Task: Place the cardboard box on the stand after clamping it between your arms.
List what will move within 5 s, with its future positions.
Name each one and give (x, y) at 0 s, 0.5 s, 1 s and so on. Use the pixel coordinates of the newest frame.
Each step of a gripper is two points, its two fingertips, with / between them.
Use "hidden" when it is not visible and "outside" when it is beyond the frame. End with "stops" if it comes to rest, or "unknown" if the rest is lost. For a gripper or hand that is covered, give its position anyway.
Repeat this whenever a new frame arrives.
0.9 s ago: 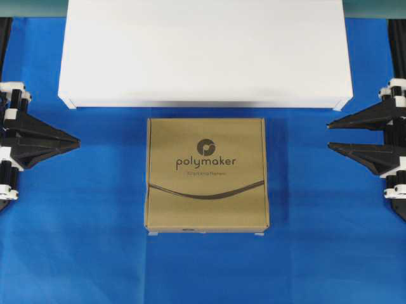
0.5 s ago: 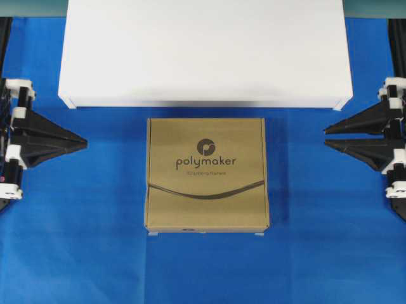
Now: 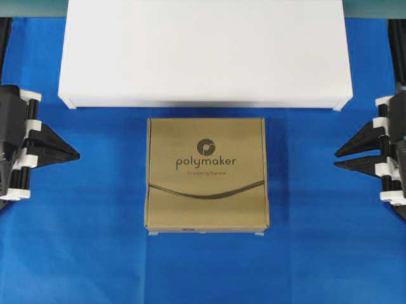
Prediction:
brown cardboard box: (207, 175) (207, 175) (207, 175) (207, 175) (207, 169) (208, 159) (209, 149) (210, 128) (210, 106) (209, 78) (204, 35)
robot's left gripper: (82, 151)/(81, 157) (92, 157)/(91, 169) (119, 144)/(117, 185) (147, 150)/(145, 189) (158, 152)/(156, 190) (163, 148)/(161, 187) (160, 118)/(159, 164) (159, 95)/(161, 141) (165, 66)/(167, 111) (163, 38)/(167, 81) outside/(169, 40)
robot's right gripper: (334, 162)/(334, 160) (325, 175)/(326, 158) (306, 188)/(309, 149) (271, 191)/(274, 153) (254, 193)/(256, 156) (253, 193)/(255, 154) (263, 175)/(265, 130) (263, 153)/(268, 109) (259, 126)/(262, 85) (254, 101)/(260, 61) (247, 58)/(252, 20)

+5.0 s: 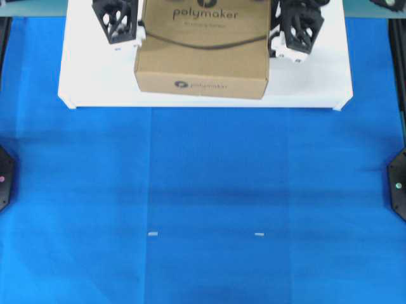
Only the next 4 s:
brown cardboard box: (204, 35) (208, 19) (207, 33) (209, 37) stops
robot's left gripper: outside/(169, 41) outside/(177, 26) (167, 2)/(174, 41) (166, 5)/(172, 45) (156, 0)/(162, 40) (131, 10)/(138, 49) (134, 16)/(141, 66) (113, 66)/(118, 119) (92, 87)/(93, 139)
robot's right gripper: (247, 59)/(252, 21) (249, 37)/(251, 1) (248, 50)/(249, 16) (255, 55)/(259, 21) (263, 54)/(269, 21) (283, 42)/(293, 7) (284, 70)/(297, 29) (319, 109)/(330, 61) (351, 118)/(360, 70)

